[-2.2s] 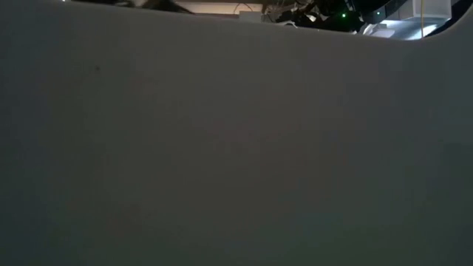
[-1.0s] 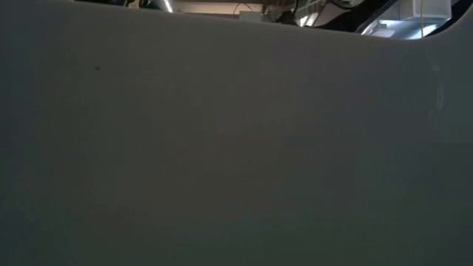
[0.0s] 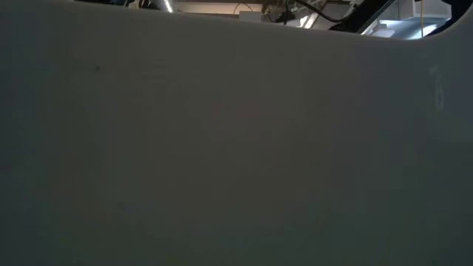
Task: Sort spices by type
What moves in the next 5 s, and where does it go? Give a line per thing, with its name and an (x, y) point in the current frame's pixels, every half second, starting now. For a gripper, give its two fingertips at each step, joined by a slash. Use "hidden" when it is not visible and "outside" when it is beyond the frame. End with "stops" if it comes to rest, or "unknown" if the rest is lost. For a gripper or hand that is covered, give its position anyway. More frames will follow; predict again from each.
brown spice jar: hidden hidden hidden hidden hidden (299, 20) (293, 30) (287, 41) (285, 44) stops
right gripper: outside outside outside outside outside (266, 11)/(332, 14) (264, 20)/(322, 24) (262, 29)/(312, 33) outside outside outside

